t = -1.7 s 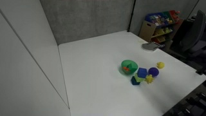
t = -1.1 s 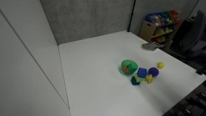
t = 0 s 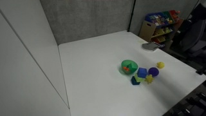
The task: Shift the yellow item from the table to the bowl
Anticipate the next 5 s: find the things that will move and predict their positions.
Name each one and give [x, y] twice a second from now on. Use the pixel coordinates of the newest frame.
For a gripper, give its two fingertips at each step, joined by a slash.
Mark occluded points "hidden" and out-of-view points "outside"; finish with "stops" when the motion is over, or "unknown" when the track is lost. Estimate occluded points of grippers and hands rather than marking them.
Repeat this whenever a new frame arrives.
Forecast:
gripper: [183, 32]/[176, 36] [181, 45]/[173, 46] [180, 50]/[169, 50] [176, 53]/[165, 51] [176, 54]/[165, 51] [177, 58]/[166, 55] [174, 62]/[163, 59] [170, 64]/[160, 61] [166, 66]/[156, 63] [164, 67]/[155, 64] [161, 66]/[156, 65]

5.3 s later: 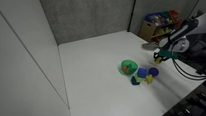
yellow rubber duck: [158, 61] [152, 52] [144, 50] [136, 54] [132, 59] [130, 61] [126, 66] stops
gripper: [159, 63]/[155, 62] [153, 54]/[149, 53] [145, 52]/[140, 51] [137, 55]/[133, 55] [133, 60]/[129, 61] [132, 61]/[127, 62] [134, 60]/[126, 61] [137, 53]/[129, 53] [143, 51]/[135, 52] [153, 51]/[144, 53] [160, 49]/[152, 53]

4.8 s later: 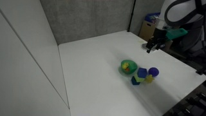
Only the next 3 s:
gripper: [157, 50]/[149, 53] [167, 48]/[159, 52] [180, 45]/[172, 49] [190, 39]/[180, 43] [198, 36]/[187, 40] [201, 35]/[191, 39] [203, 35]/[193, 39]

